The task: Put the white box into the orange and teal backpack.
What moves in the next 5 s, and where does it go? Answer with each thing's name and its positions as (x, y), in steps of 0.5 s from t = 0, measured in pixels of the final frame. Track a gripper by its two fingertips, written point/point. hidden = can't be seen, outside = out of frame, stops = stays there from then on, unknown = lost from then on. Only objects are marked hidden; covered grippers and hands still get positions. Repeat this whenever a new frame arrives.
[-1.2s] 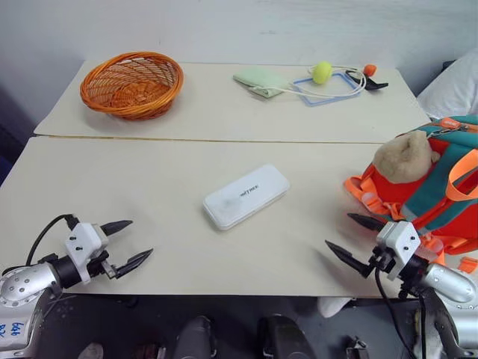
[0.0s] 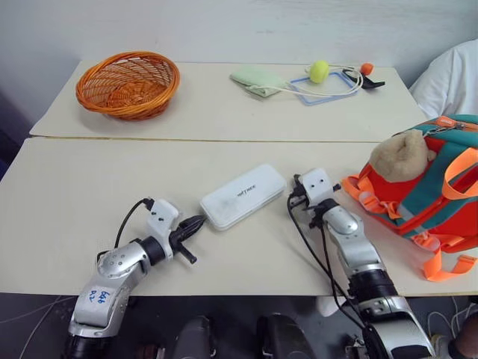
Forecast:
white box: (245, 197) (237, 202) (232, 208) (232, 208) (232, 208) (240, 202) (241, 201) (239, 201) (200, 173) (171, 150) (192, 153)
orange and teal backpack: (438, 185) (438, 185) (438, 186) (441, 189) (444, 191) (444, 191) (444, 191) (439, 187) (389, 174) (341, 168) (325, 171)
beige plush zipper charm: (403, 157) (403, 157) (404, 157) (409, 159) (413, 161) (413, 161) (413, 161) (406, 157) (334, 146) (282, 156) (285, 183)
left gripper: (205, 216)/(206, 218) (194, 210)/(195, 213) (187, 211)/(188, 212) (198, 207)/(201, 200) (213, 206)/(217, 194) (224, 207)/(227, 200) (222, 205)/(226, 210) (223, 204)/(227, 211) (190, 183)/(193, 183) (164, 164)/(167, 162) (180, 163)/(184, 169)
right gripper: (294, 176)/(297, 174) (280, 200)/(282, 198) (278, 219)/(279, 216) (278, 213)/(279, 210) (277, 209)/(278, 206) (290, 223)/(296, 212) (378, 257)/(413, 248) (393, 211)/(424, 206) (320, 185)/(337, 182) (284, 188)/(292, 184) (308, 205)/(314, 199)

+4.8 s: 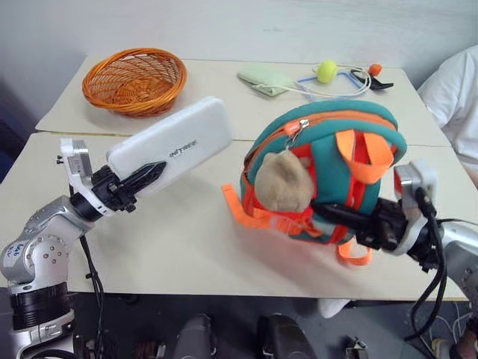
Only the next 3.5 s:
white box: (170, 147) (226, 164) hidden hidden hidden hidden hidden hidden
orange and teal backpack: (323, 172) (329, 171) (336, 172) (320, 177) (323, 170) (323, 164) (320, 170) (316, 171)
beige plush zipper charm: (284, 182) (287, 185) (264, 173) (240, 193) (254, 178) (267, 149) (238, 138) (225, 182)
left gripper: (162, 159)/(167, 162) (206, 171)/(211, 178) (296, 150)/(299, 160) (281, 147)/(279, 173) (260, 153)/(257, 196) (259, 131)/(268, 180) (230, 140)/(237, 155) (219, 183)/(223, 194)
right gripper: (311, 205)/(317, 199) (305, 204)/(311, 198) (300, 200)/(307, 196) (296, 203)/(302, 197) (296, 195)/(302, 190) (294, 191)/(301, 186) (293, 197)/(300, 192) (293, 199)/(300, 194)

